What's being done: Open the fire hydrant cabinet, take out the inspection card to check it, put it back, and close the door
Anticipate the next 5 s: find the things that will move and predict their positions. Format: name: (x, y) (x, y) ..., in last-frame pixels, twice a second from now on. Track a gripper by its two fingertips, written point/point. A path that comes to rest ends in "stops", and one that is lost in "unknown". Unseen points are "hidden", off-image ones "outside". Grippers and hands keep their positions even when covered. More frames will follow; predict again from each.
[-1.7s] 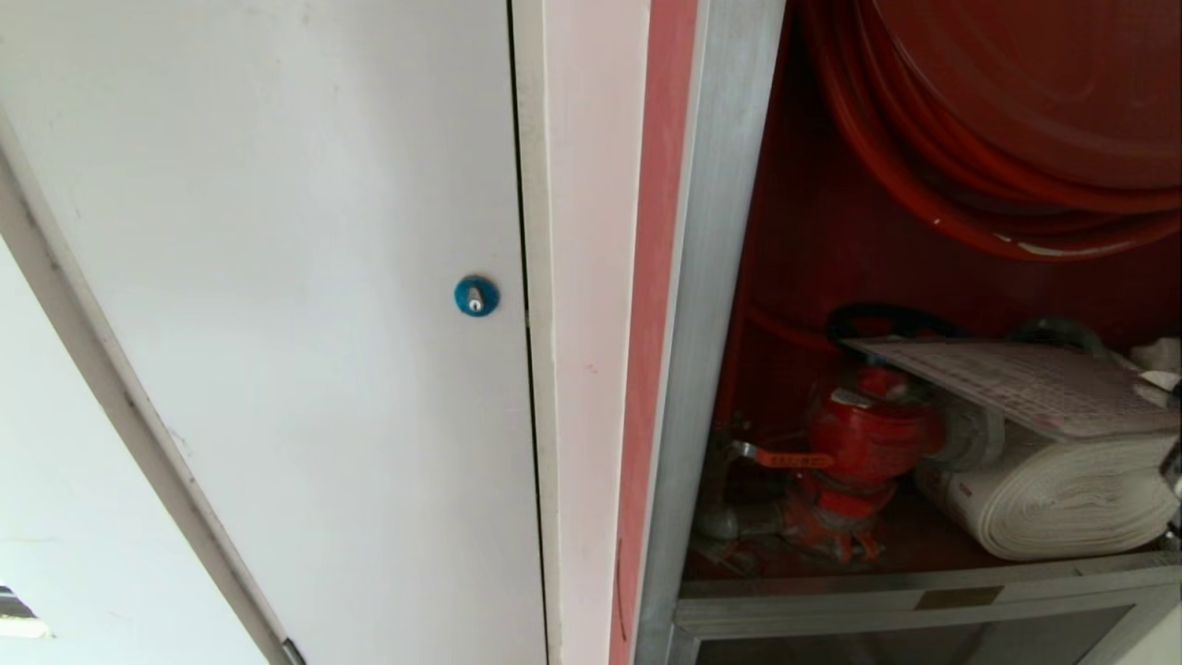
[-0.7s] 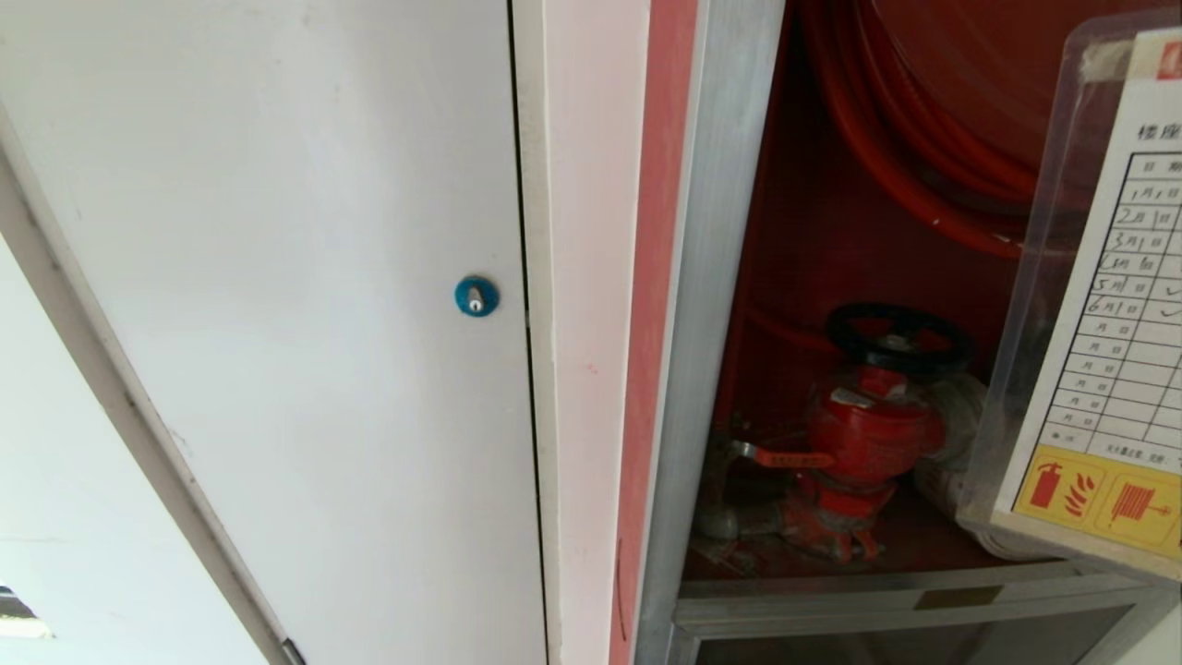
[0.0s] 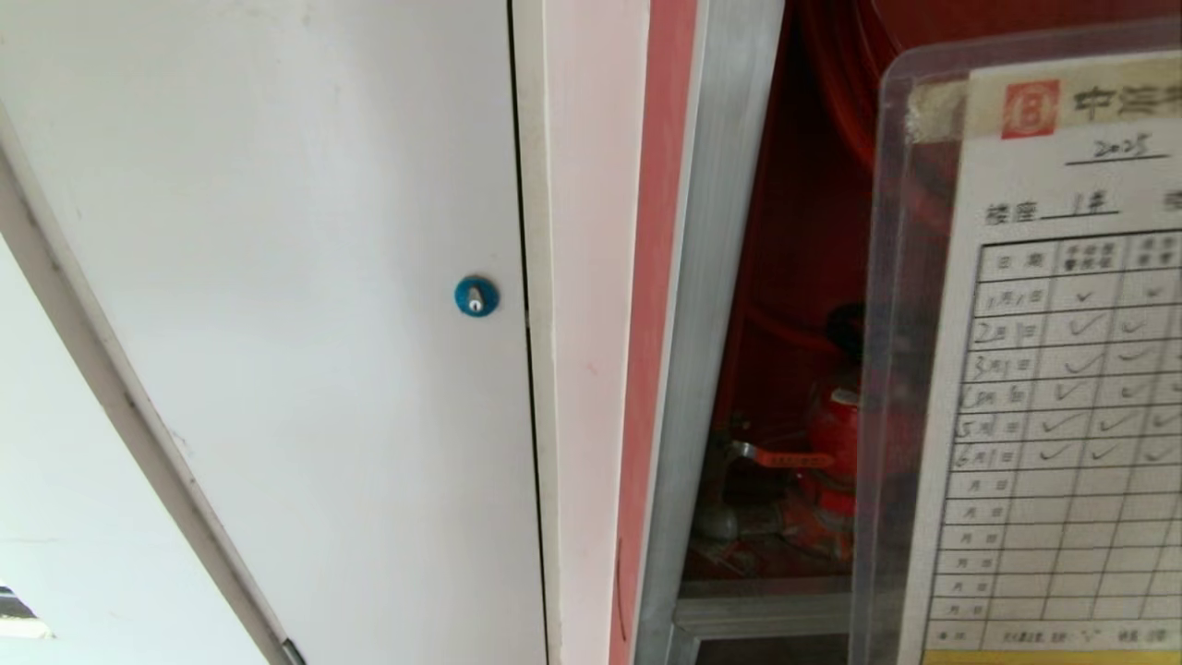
inspection card in plastic sleeve: (1053, 366) (927, 320) (791, 348) (708, 376) (690, 387) (696, 394) (718, 369) (740, 336) (753, 325) (749, 335) (727, 373)
robot's right gripper: (1122, 650)/(1115, 641) (896, 512)/(891, 506) (776, 523)/(774, 519) (689, 542)/(688, 537) (682, 569)/(681, 564) (699, 604)/(697, 598) (710, 631)/(707, 622) (720, 631)/(717, 622) (733, 631)/(729, 621) (730, 648)/(727, 638) outside

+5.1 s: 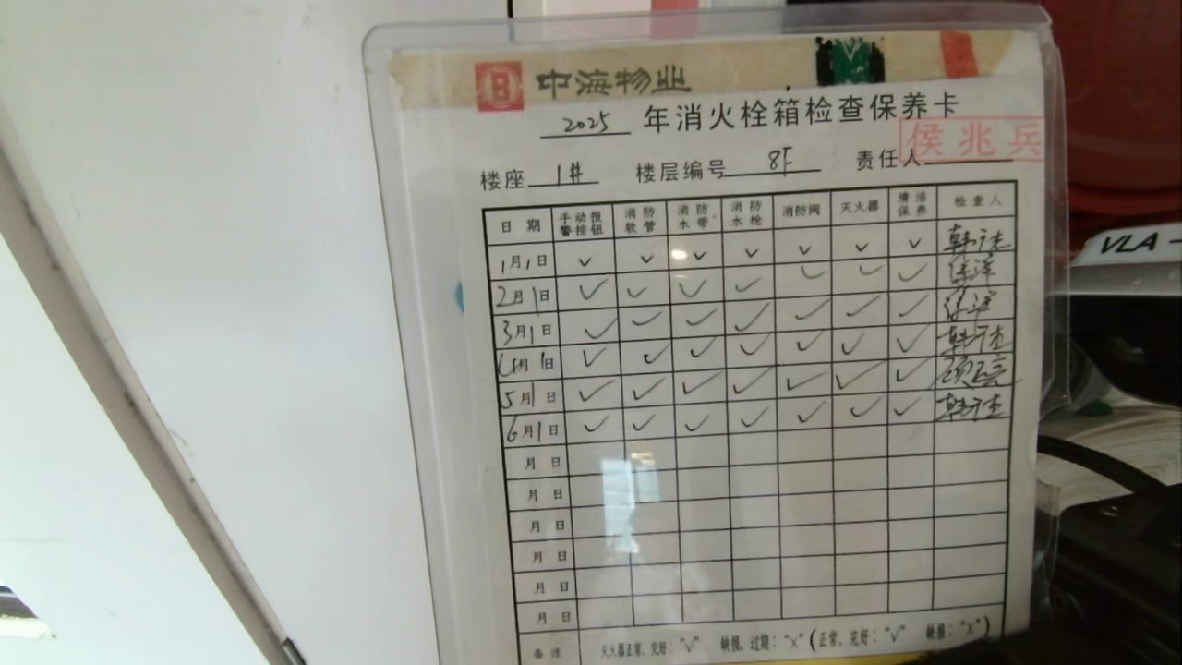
inspection card in plastic sleeve: (724, 379) (746, 396) (866, 375) (993, 352) (1119, 329) (1121, 279) (1082, 295) (1041, 310) (1006, 306) (982, 309) (971, 306)
robot's right gripper: outside outside outside (1060, 573)/(1057, 567) (1171, 489)/(1173, 485) outside outside (1152, 314)/(1153, 310) (1052, 280)/(1053, 276) (1002, 308)/(1003, 305) (989, 312)/(990, 309)

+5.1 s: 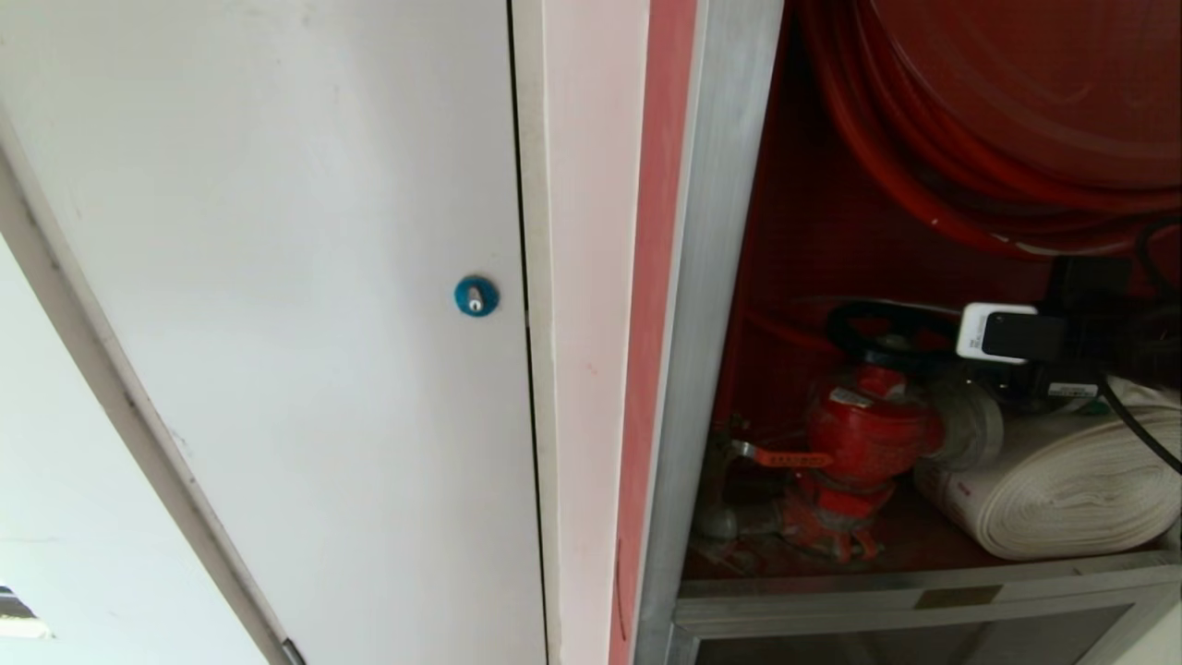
inspection card in plastic sleeve: (970, 303) (973, 300) (988, 307) (990, 310) (997, 312) (1001, 312) (971, 311) (949, 312) (929, 314) (910, 323) (900, 334)
robot's right gripper: (987, 314)/(988, 310) (984, 336)/(997, 285) (987, 355)/(1009, 269) (989, 347)/(1000, 300) (1004, 315)/(1005, 312) (999, 301)/(1000, 298) (967, 298)/(968, 294) (960, 290)/(960, 286) (935, 293)/(935, 290) (912, 294)/(915, 281) (893, 324)/(907, 247)

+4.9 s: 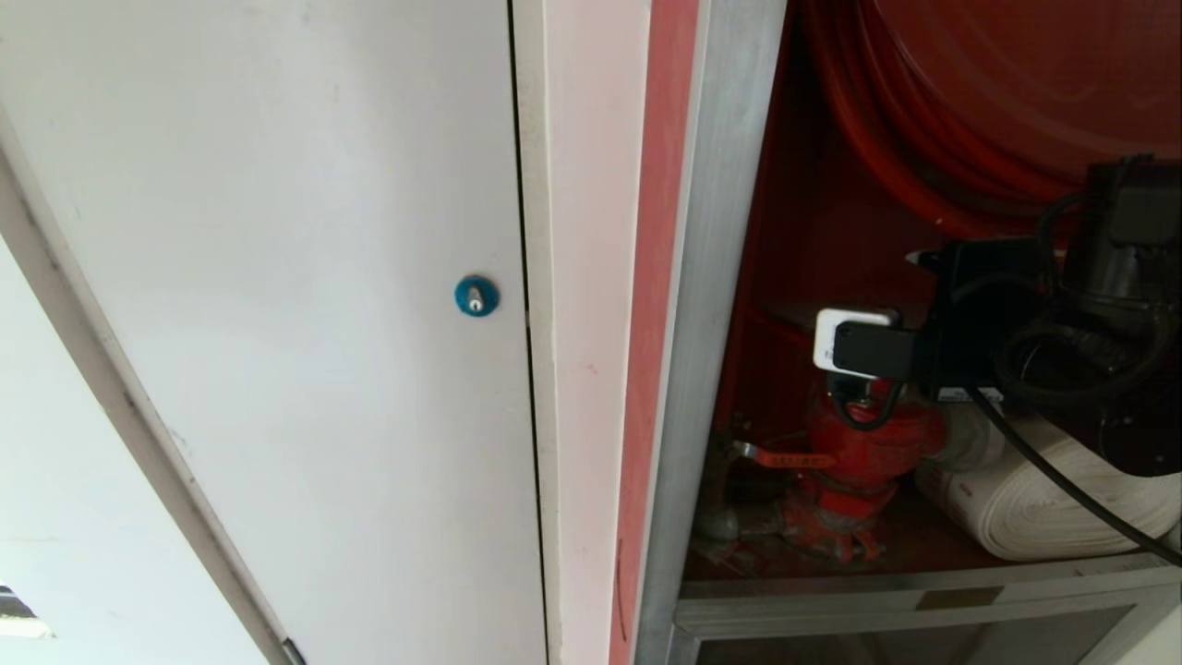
robot's right gripper: (897, 320)/(909, 254) (892, 328)/(912, 226) (908, 358)/(926, 238) (930, 374)/(949, 241) (946, 403)/(958, 265) (1035, 441)/(1030, 368) (976, 421)/(975, 417) (932, 411)/(931, 408) (903, 396)/(903, 393) (886, 383)/(885, 381) (882, 377)/(882, 374)

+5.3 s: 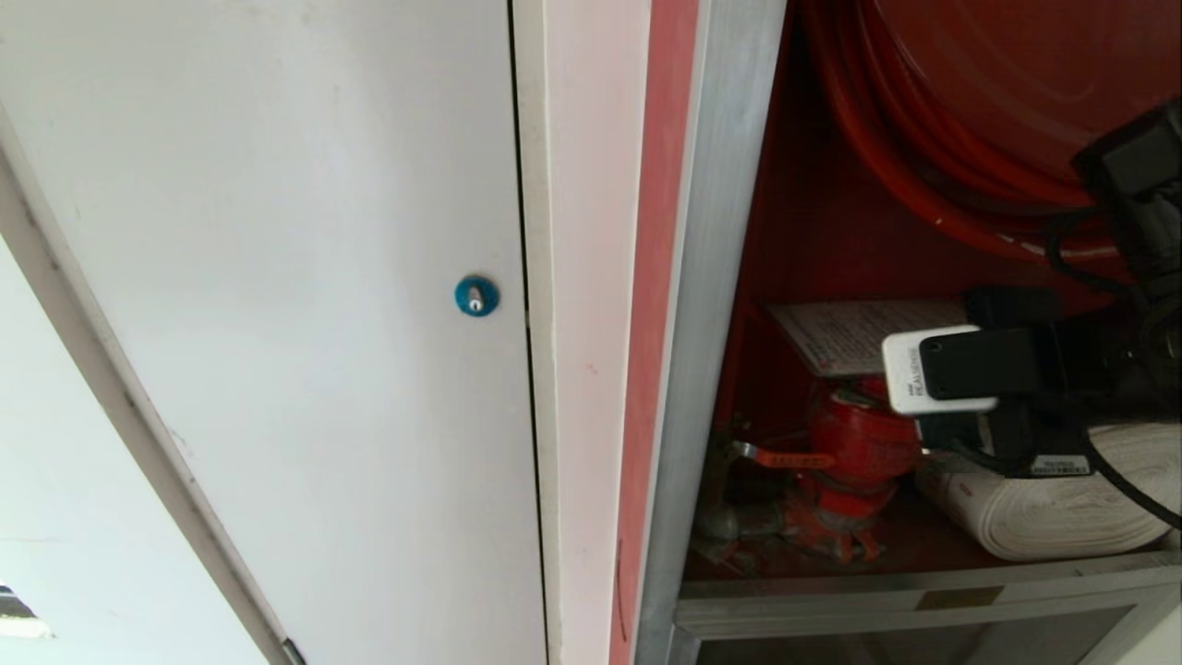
robot's right gripper: (897, 391)/(896, 389) (955, 383)/(955, 380) (1080, 417)/(1081, 414) (1159, 445)/(1162, 442) outside outside outside outside outside outside outside

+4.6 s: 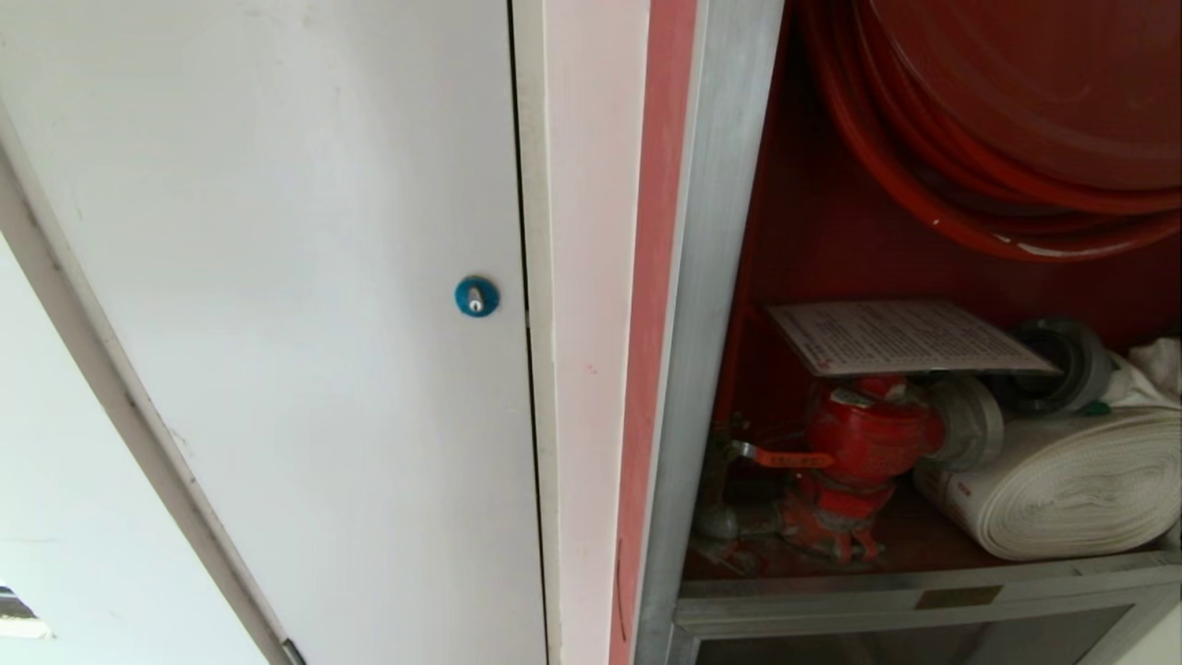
inspection card in plastic sleeve: (905, 336) (905, 336) (905, 336) (905, 336) (880, 319) (846, 295) (804, 267) (780, 248) (757, 229) (745, 221) (746, 221)

